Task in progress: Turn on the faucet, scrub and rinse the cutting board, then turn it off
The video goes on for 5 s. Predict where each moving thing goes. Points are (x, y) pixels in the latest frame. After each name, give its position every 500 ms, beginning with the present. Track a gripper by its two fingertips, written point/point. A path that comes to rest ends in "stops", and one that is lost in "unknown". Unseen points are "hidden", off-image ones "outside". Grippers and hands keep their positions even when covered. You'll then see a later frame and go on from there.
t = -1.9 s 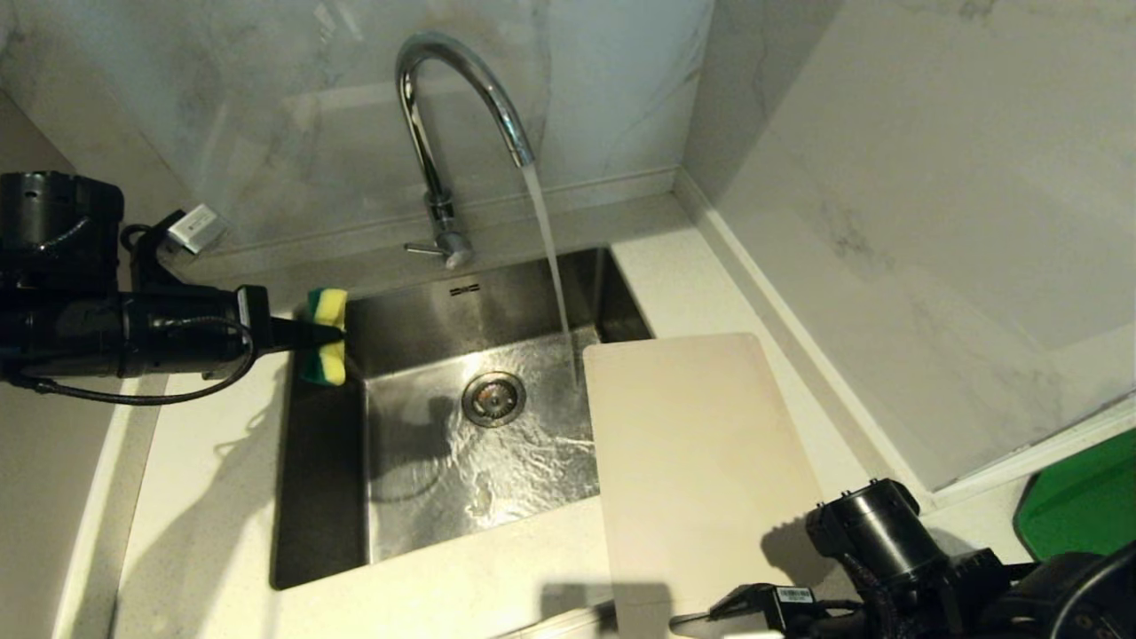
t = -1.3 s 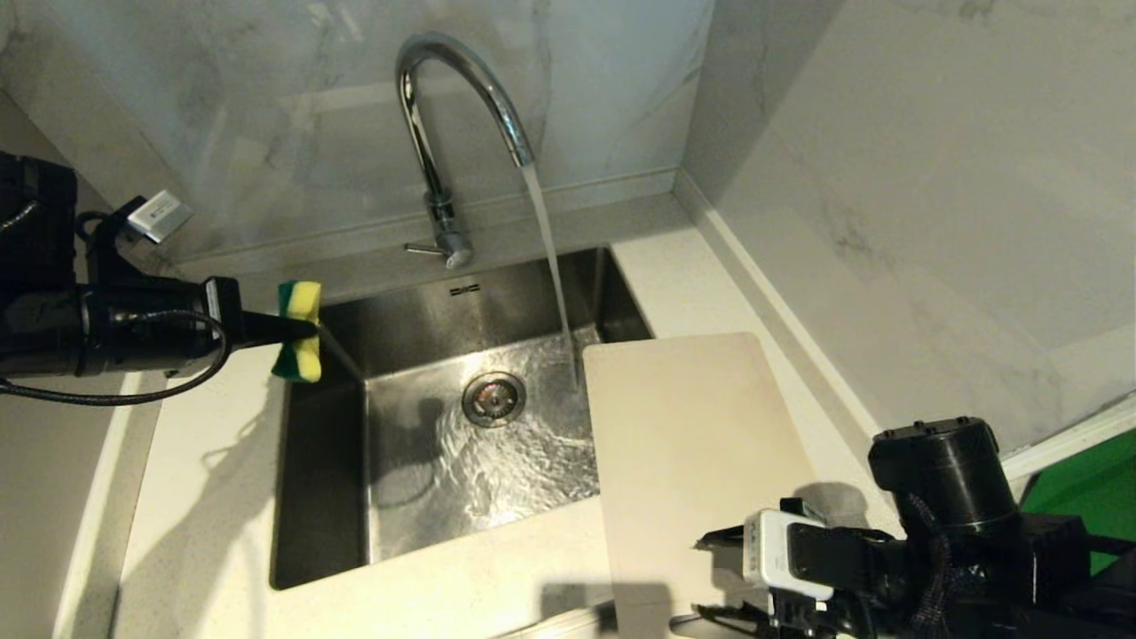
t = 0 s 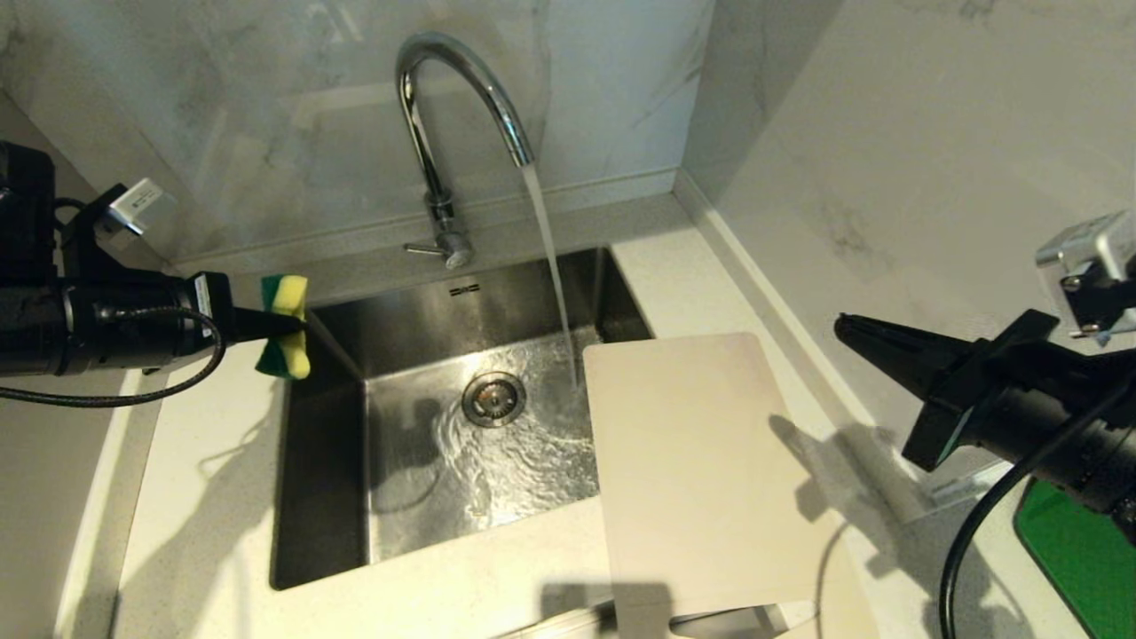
yellow and green sponge: (284, 327) (281, 328) (280, 332) (279, 336) (279, 341) (277, 341) (277, 344) (276, 343) (274, 344) (260, 370) (230, 407)
robot's left gripper: (292, 335)/(293, 335) (291, 337)/(292, 336) (288, 342)/(289, 341) (287, 348)/(289, 347) (286, 350)/(288, 350) (286, 349)/(287, 348) (286, 352)/(287, 352) (284, 351)/(285, 351) (283, 353)/(285, 352) (278, 371)/(279, 371) (237, 415)/(239, 414)
robot's right gripper: (839, 334)/(841, 333) (922, 327)/(924, 326) (1019, 396)/(1021, 395) (1065, 533)/(1067, 532) outside outside outside outside outside outside outside

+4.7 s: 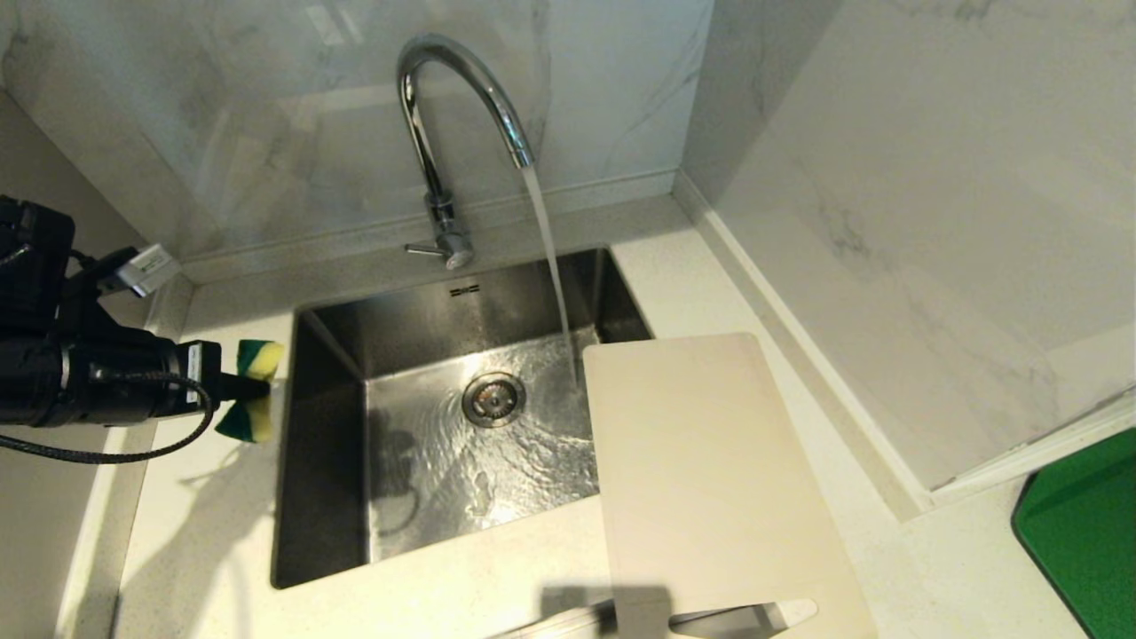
yellow and green sponge: (250, 390) (214, 430) (205, 457) (211, 470) (222, 470) stops
robot's left gripper: (259, 397)/(260, 397) (216, 440)/(218, 439) (212, 468)/(213, 468) (205, 478)/(224, 473) (169, 465)/(227, 448) (129, 397)/(134, 396) (74, 479)/(75, 479) outside outside outside outside

